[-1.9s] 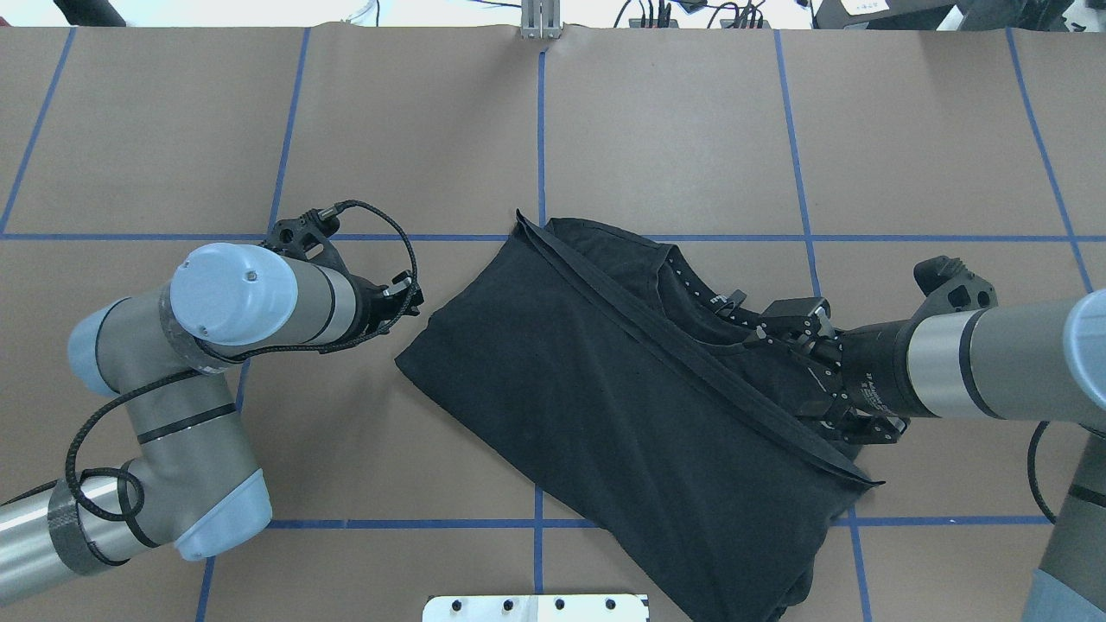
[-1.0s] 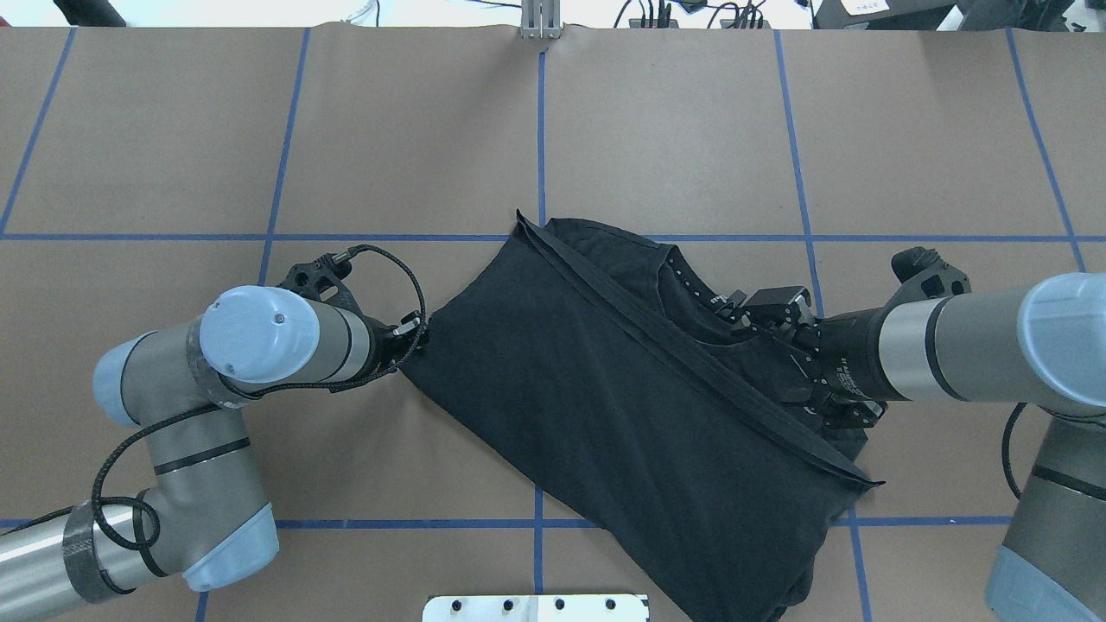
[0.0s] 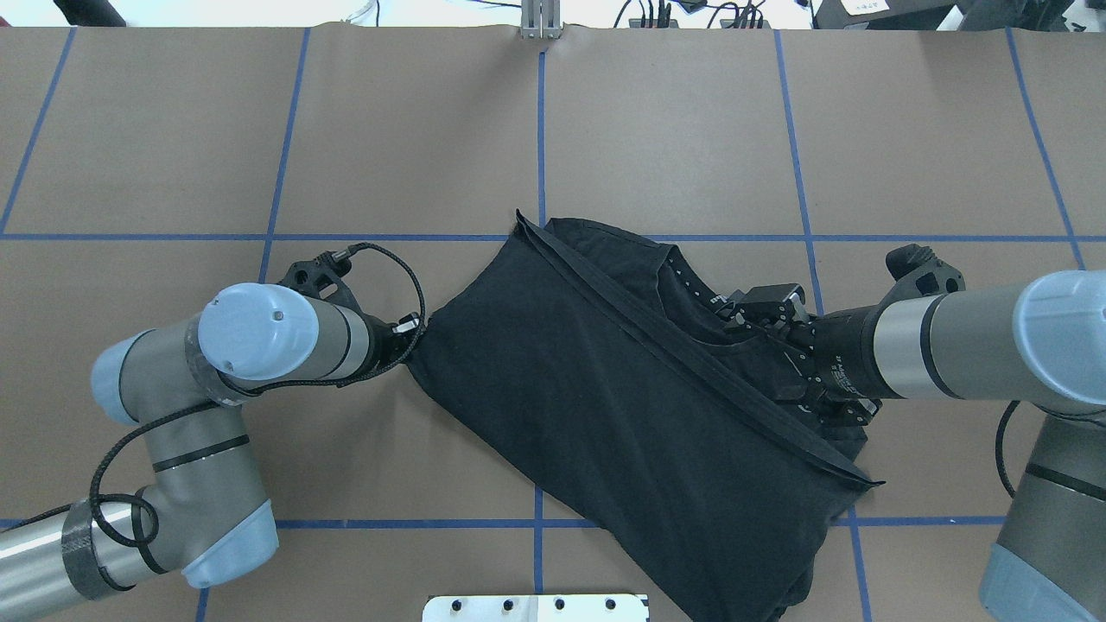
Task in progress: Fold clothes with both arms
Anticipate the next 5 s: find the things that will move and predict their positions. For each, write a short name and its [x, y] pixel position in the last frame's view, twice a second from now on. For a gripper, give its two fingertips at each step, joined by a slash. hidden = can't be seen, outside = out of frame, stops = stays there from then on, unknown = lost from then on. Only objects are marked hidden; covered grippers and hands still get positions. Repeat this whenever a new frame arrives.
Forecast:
black T-shirt: [646, 408] [615, 372] [586, 326] [576, 295] [565, 278] [565, 278] [565, 278] [565, 278] [565, 278] [565, 278] [570, 288]
robot's left gripper: [405, 353]/[405, 352] [387, 227]/[388, 227] [437, 133]/[438, 133] [461, 71]/[462, 70] [433, 57]/[458, 46] [345, 116]/[395, 97] [282, 148]/[331, 135] [271, 159]/[321, 145] stops
robot's right gripper: [730, 329]/[776, 392] [727, 327]/[773, 391] [727, 326]/[773, 389] [726, 324]/[772, 387] [696, 318]/[741, 378] [619, 358]/[677, 397] [599, 413]/[658, 409] [607, 439]/[635, 428] [618, 439]/[638, 428] [632, 436]/[639, 432] [658, 430]/[658, 430]

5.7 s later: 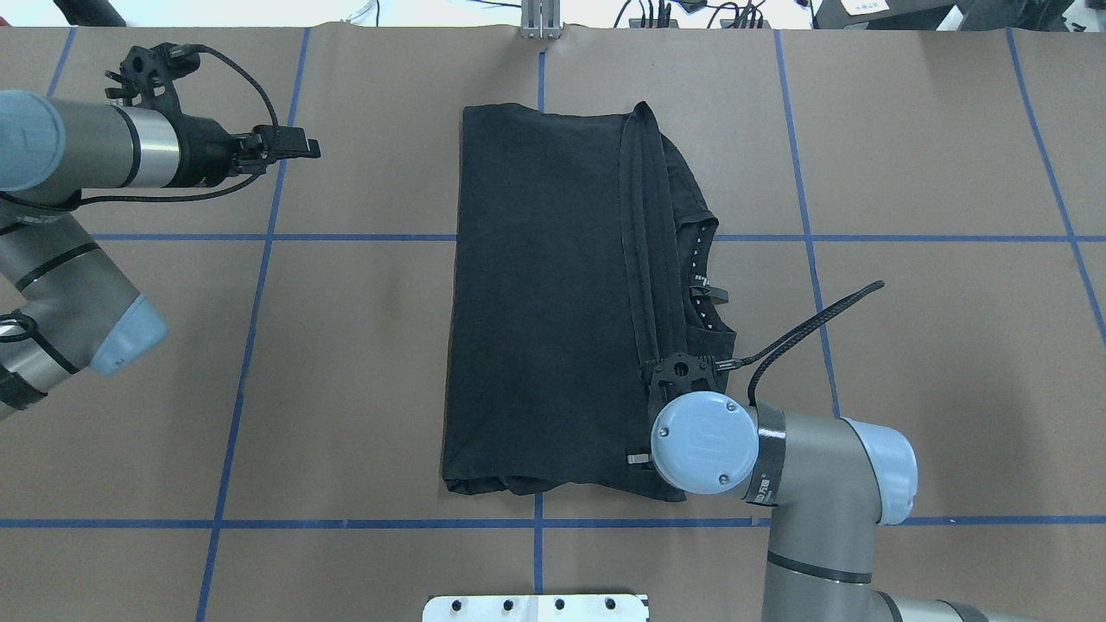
robot's right gripper: [676, 461]/[678, 461] [667, 430]/[706, 430] [649, 417]/[717, 410] [658, 429]/[724, 416] [677, 421]/[741, 403] [708, 408]/[771, 386] [697, 393]/[763, 370] [647, 384]/[710, 363] [650, 386]/[711, 365] [670, 377]/[731, 355] [701, 366]/[762, 342]

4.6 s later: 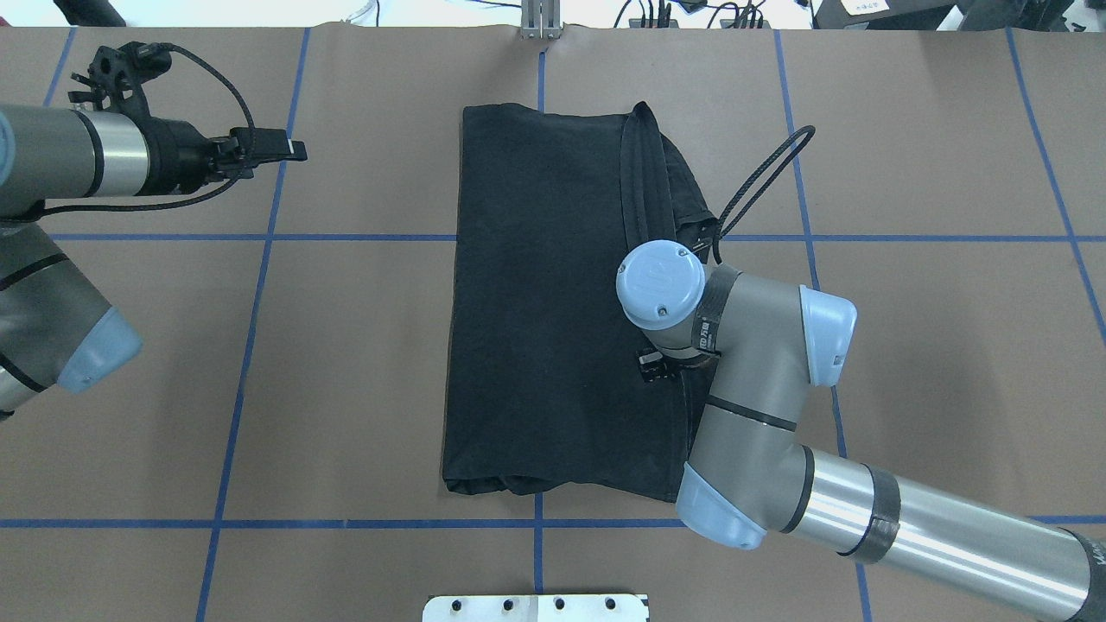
robot's right gripper: [674, 375]/[735, 353] [704, 366]/[766, 342] [681, 346]/[744, 324] [635, 333]/[695, 315] [651, 319]/[711, 301] [702, 301]/[761, 279] [729, 285]/[792, 263] [675, 308]/[740, 329] [651, 348]/[696, 398] [653, 380]/[690, 433] [659, 397]/[695, 448]

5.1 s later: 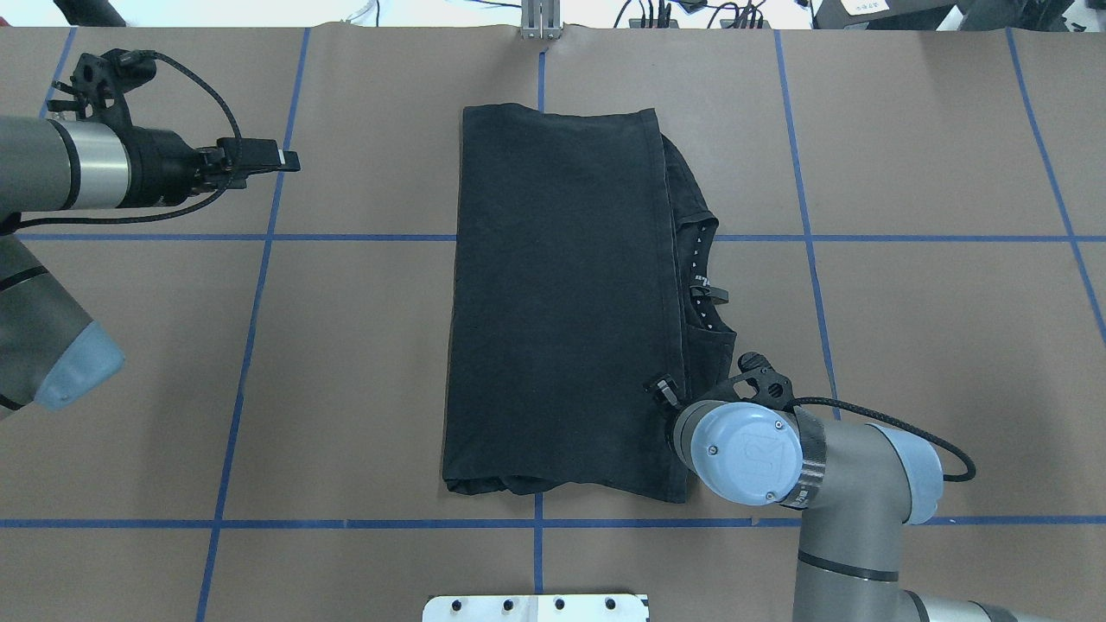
robot's left gripper: [247, 178]/[297, 162] [247, 177]/[297, 162] [247, 177]/[297, 161] [250, 179]/[299, 161] [309, 228]/[352, 194] [394, 363]/[440, 329] [424, 455]/[469, 424] [442, 492]/[480, 467] [455, 495]/[485, 475] [469, 487]/[475, 482] [481, 479]/[482, 478]
robot's right gripper: [662, 400]/[698, 449] [669, 406]/[702, 451] [681, 424]/[687, 431] [687, 429]/[688, 430] stops

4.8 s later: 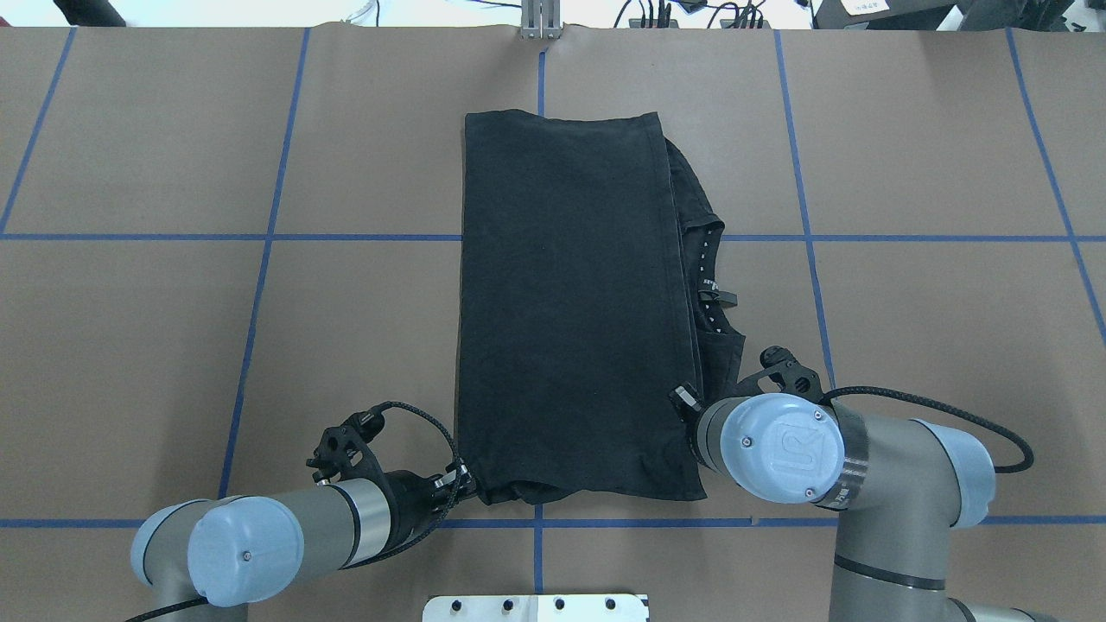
black T-shirt: [586, 309] [587, 308] [587, 293] [587, 268] [590, 244] [590, 226] [589, 212] [585, 201] stops
robot's left gripper: [477, 484]/[478, 483] [484, 462]/[485, 461] [468, 422]/[469, 421] [465, 333]/[465, 332] [467, 250]/[468, 249] [471, 181]/[472, 179] [471, 128]/[472, 127] [456, 79]/[468, 68] [451, 67]/[499, 26] [391, 32]/outside [277, 19]/outside
robot's right gripper: [696, 429]/[697, 430] [692, 427]/[693, 428] [699, 405]/[700, 407] [696, 340]/[697, 342] [692, 269]/[693, 271] [685, 222]/[686, 224] [679, 178]/[680, 179] [679, 102]/[692, 120] [632, 102]/[666, 149] [593, 173]/[628, 216] [597, 197]/[603, 203]

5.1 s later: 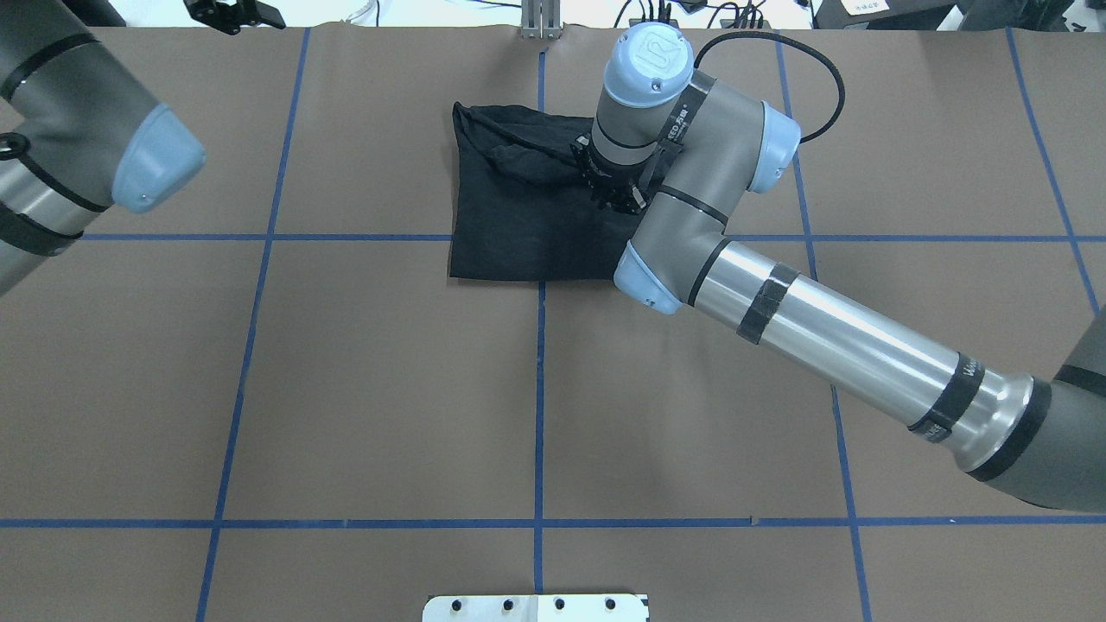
robot's left gripper: [266, 23]/outside [256, 36]/outside [258, 41]/outside [255, 45]/[315, 1] [251, 50]/[310, 6] [249, 52]/[310, 11] [246, 51]/[308, 11] stops
robot's right gripper: [597, 196]/[597, 196] [586, 191]/[586, 191] [580, 194]/[580, 194] [602, 144]/[602, 144] [656, 62]/[656, 62] [597, 96]/[597, 96] [543, 172]/[543, 172] [534, 200]/[534, 200] [556, 162]/[556, 162] [603, 83]/[603, 83] [622, 56]/[622, 56]

